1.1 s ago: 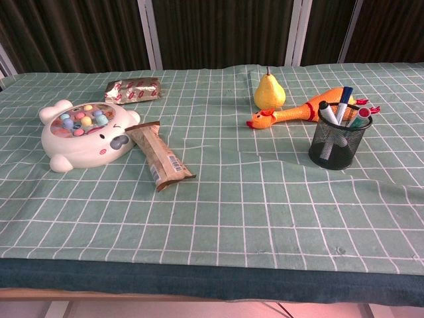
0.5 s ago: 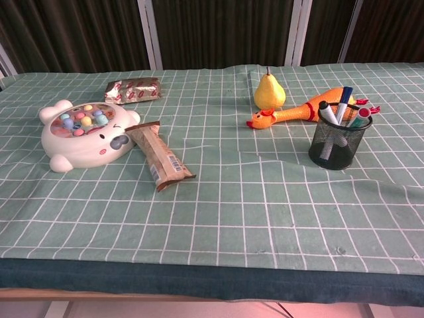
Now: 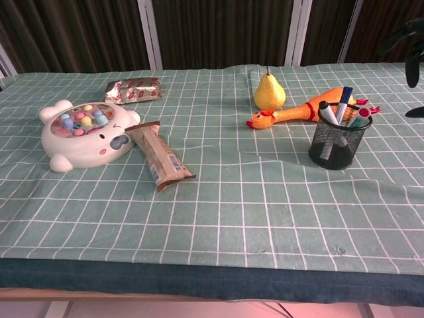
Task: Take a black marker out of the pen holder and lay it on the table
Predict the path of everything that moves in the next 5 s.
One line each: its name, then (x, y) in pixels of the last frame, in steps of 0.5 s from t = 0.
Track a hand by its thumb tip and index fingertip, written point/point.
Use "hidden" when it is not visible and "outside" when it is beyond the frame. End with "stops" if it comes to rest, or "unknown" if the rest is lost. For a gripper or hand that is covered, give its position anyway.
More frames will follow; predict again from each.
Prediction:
white marker with black cap: (336, 128) (336, 128) (336, 128) (336, 128) (335, 126) (324, 99) (295, 68) (273, 94) (268, 131) (266, 145) (266, 144)
five-fingered robot hand: (406, 115)/(380, 52) (353, 103)/(342, 71) (324, 110)/(322, 92) (322, 117)/(323, 106) (323, 113)/(322, 102) (315, 83)/(314, 71) (288, 49)/(288, 35) (260, 84)/(257, 74) (256, 124)/(245, 99) (297, 111)/(280, 55) (363, 80)/(356, 26)

